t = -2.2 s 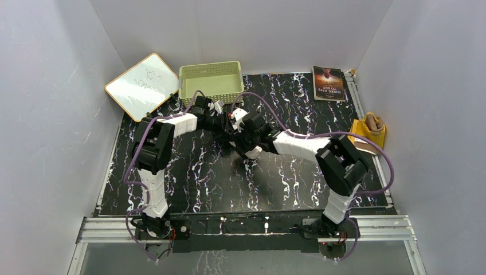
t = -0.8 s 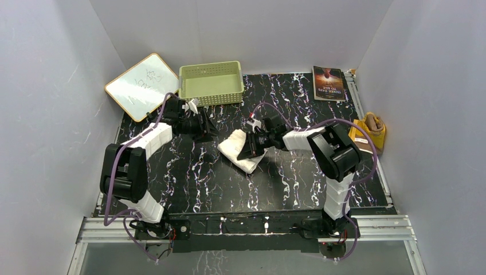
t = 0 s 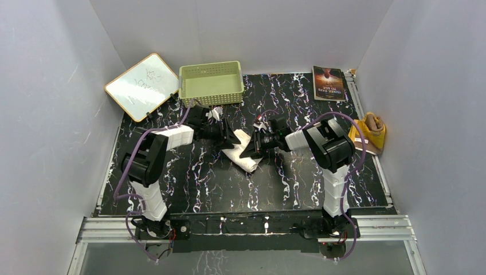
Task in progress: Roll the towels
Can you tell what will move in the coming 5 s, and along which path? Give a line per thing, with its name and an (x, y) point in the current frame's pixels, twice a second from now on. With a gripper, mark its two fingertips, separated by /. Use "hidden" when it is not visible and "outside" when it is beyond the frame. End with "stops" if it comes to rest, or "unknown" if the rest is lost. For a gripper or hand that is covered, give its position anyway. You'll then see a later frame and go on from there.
robot's left gripper: (234, 147)/(240, 143) (236, 144)/(242, 140) (236, 144)/(242, 141) (236, 144)/(241, 141) (213, 127)/(225, 121) (216, 134)/(227, 128) (234, 136)/(237, 134) (233, 140)/(236, 137) (233, 139)/(237, 136) (233, 136)/(238, 133) (212, 120)/(220, 114)
robot's right gripper: (241, 157)/(242, 158) (248, 148)/(255, 147) (241, 155)/(248, 150) (241, 155)/(243, 153) (238, 154)/(240, 152) (241, 151)/(243, 151) (241, 151)/(242, 151) (242, 142)/(250, 140) (234, 157)/(242, 149) (236, 156)/(241, 150) (239, 149)/(243, 146)

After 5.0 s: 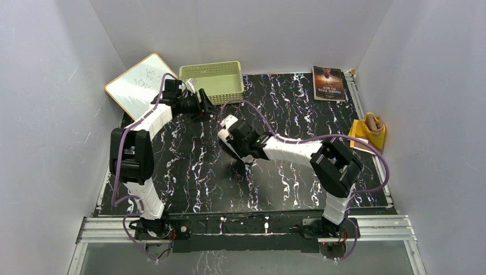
white towel: (237, 144) (242, 135) stops
robot's left gripper: (212, 119)/(220, 113) (213, 142)/(224, 135) (229, 142)/(240, 135) (230, 137)/(240, 132) (228, 136)/(237, 131) (227, 135)/(237, 131) (221, 134)/(235, 127) (219, 138)/(232, 130) (229, 135)/(239, 128) (231, 134)/(237, 131) (227, 134)/(234, 131)
robot's right gripper: (239, 150)/(242, 147) (245, 137)/(247, 137) (239, 142)/(241, 142) (238, 142)/(242, 142) (234, 144)/(242, 141) (233, 143)/(241, 138) (238, 142)/(241, 141) (239, 143)/(240, 143) (242, 142)/(243, 142) (245, 141)/(250, 142) (244, 135)/(251, 132)

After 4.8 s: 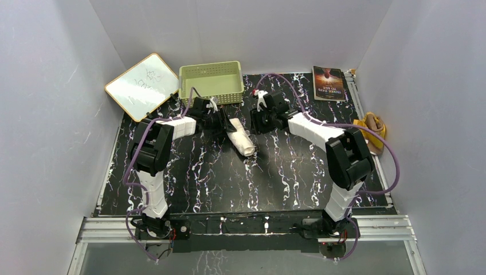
white towel: (241, 137) (243, 136) (245, 135) (247, 135) (245, 138) (243, 141) (234, 108) (225, 80) (224, 79) (229, 88) (233, 101)
green plastic basket: (211, 83) (211, 83) (211, 83) (211, 83) (211, 83) (211, 83) (211, 83) (211, 84) (212, 84) (217, 89) (224, 99)
robot's left gripper: (228, 134)/(235, 130) (226, 134)/(233, 131) (222, 134)/(233, 130) (225, 137)/(239, 128) (233, 137)/(244, 129) (237, 137)/(245, 130) (235, 123)/(240, 119) (226, 66)/(229, 64) (223, 76)/(226, 73) (225, 87)/(227, 84) (232, 106)/(236, 103)
robot's right gripper: (250, 133)/(256, 131) (236, 141)/(243, 136) (240, 140)/(242, 139) (250, 137)/(251, 138) (245, 138)/(246, 138) (246, 142)/(247, 142) (246, 138)/(254, 140) (252, 136)/(263, 138) (251, 145)/(263, 145) (248, 153)/(261, 152) (245, 158)/(257, 156)

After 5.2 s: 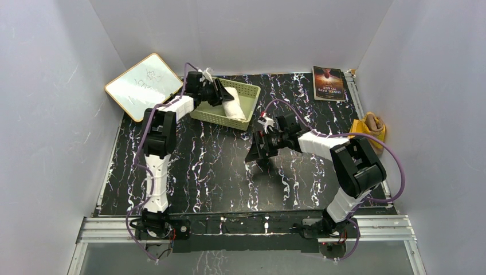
white towel: (233, 104) (239, 107) (245, 109) (245, 109) (245, 109) (245, 109) (242, 102) (238, 93) (236, 89) stops
green plastic basket: (226, 103) (227, 105) (228, 106) (227, 105) (226, 103) (226, 103) (223, 99) (219, 94) stops
robot's left gripper: (229, 101)/(234, 99) (247, 97)/(252, 96) (245, 109)/(253, 106) (237, 106)/(248, 103) (212, 83)/(228, 84) (187, 85)/(198, 86) (191, 96)/(199, 98) (190, 98)/(192, 98) (185, 100)/(192, 99) (177, 86)/(195, 80) (177, 84)/(195, 76)
robot's right gripper: (245, 160)/(256, 158) (246, 163)/(258, 161) (247, 163)/(258, 161) (246, 163)/(258, 161) (247, 158)/(260, 156) (247, 156)/(260, 155) (247, 156)/(260, 155) (261, 132)/(281, 133) (305, 108)/(326, 117) (345, 122)/(364, 132) (349, 125)/(363, 136)

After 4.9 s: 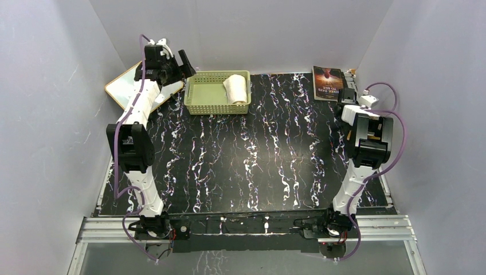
orange bear-print towel: (366, 133) (332, 137) (275, 142) (250, 142) (240, 141) (238, 139) (235, 137) (237, 136) stops
robot's left gripper: (177, 79)/(195, 72) (176, 93)/(194, 85) (181, 105)/(197, 96) (207, 133)/(223, 129) (217, 148)/(232, 147) (220, 154)/(234, 153) (221, 153)/(222, 153) (213, 145)/(229, 147) (211, 144)/(227, 143) (202, 136)/(216, 132) (201, 138)/(215, 133)
robot's right gripper: (349, 124)/(364, 136) (351, 137)/(352, 138) (260, 131)/(264, 132) (258, 134)/(275, 135) (247, 151)/(259, 147) (238, 154)/(247, 150) (233, 154)/(243, 149) (237, 154)/(249, 147) (235, 144)/(247, 137) stops

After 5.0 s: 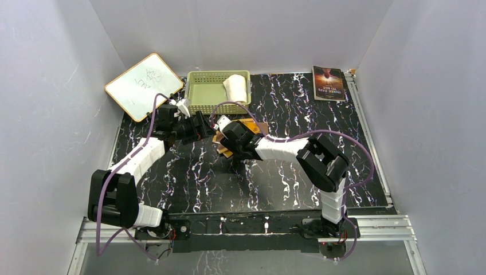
orange bear-print towel: (240, 137) (240, 137) (240, 137) (238, 136) (199, 130) (225, 148) (255, 152) (264, 153) stops
robot's left gripper: (201, 138)/(215, 133) (198, 138)/(212, 133) (192, 137)/(207, 131) (176, 128)/(191, 121) (144, 113)/(155, 101) (162, 130)/(173, 120) (182, 144)/(196, 135) (204, 141)/(219, 135) (212, 140)/(227, 136) (221, 131)/(222, 131) (218, 129)/(219, 129)
robot's right gripper: (238, 146)/(246, 135) (229, 140)/(238, 129) (224, 143)/(230, 133) (225, 141)/(226, 140) (179, 101)/(180, 100) (282, 124)/(283, 124) (296, 137)/(297, 137) (317, 134)/(323, 137) (320, 119)/(323, 121) (314, 135)/(315, 136) (314, 131)/(315, 132)

